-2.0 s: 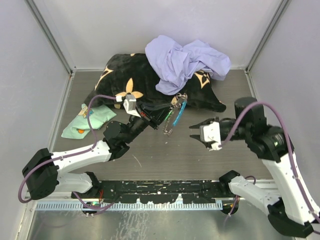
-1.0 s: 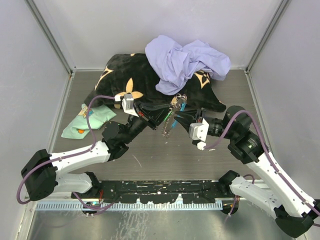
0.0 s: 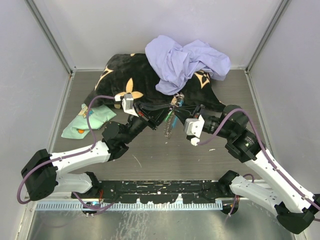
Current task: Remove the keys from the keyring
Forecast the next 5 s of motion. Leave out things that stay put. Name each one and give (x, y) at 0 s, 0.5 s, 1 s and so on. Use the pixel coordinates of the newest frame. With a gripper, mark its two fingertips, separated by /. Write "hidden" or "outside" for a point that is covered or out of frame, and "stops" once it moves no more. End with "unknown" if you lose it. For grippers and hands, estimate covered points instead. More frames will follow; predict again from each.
large metal keyring with blue grip: (174, 116) (174, 116) (174, 118) (174, 120) (176, 121) (177, 122) (173, 121) (173, 125) (173, 130) (173, 136) (173, 139)
key with green tag: (169, 116) (169, 117) (169, 117) (169, 118) (168, 119) (172, 125) (172, 128) (170, 129) (169, 130) (169, 133) (171, 137)
robot's left gripper: (172, 106)/(172, 106) (172, 106)/(172, 106) (173, 107)/(173, 107) (173, 109)/(173, 109) (173, 111)/(173, 111) (172, 113)/(173, 116) (166, 115)/(169, 121) (159, 120)/(162, 129) (163, 129)/(164, 135) (164, 133)/(165, 138) (169, 135)/(169, 137)
robot's right gripper: (173, 111)/(174, 107) (174, 109)/(174, 108) (174, 110)/(174, 108) (174, 112)/(174, 110) (175, 112)/(175, 112) (174, 114)/(174, 114) (174, 115)/(174, 115) (174, 117)/(174, 117) (175, 125)/(175, 125) (175, 128)/(175, 128) (175, 132)/(175, 132)

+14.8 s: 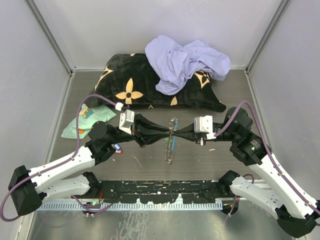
robot's right gripper: (172, 133)/(172, 133) (171, 133)/(171, 133) (171, 134)/(171, 133) (171, 134)/(171, 132) (170, 133)/(170, 130) (170, 133)/(170, 130) (172, 137)/(171, 131) (174, 141)/(173, 139) (172, 138)/(172, 133) (171, 137)/(170, 133) (170, 135)/(170, 135)

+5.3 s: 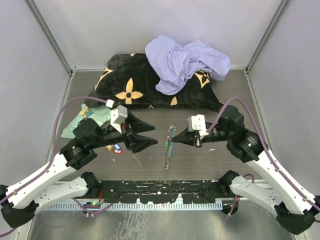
robot's left gripper: (155, 128)/(158, 140) (157, 134)/(158, 139) (162, 134)/(163, 138) (165, 135)/(166, 138) (167, 137)/(167, 137) (167, 134)/(168, 136) (161, 133)/(160, 138) (166, 135)/(165, 140) (166, 133)/(166, 139) (163, 139)/(162, 145) (168, 139)/(166, 146)

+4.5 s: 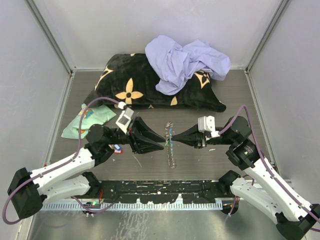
robot's left gripper: (165, 140)/(164, 146) (167, 139)/(166, 146) (166, 137)/(166, 144) (167, 136)/(167, 141) (168, 135)/(168, 139) (168, 135)/(168, 140) (168, 136)/(168, 139) (167, 135)/(167, 138) (165, 135)/(165, 139) (167, 134)/(167, 140) (168, 136)/(168, 139)

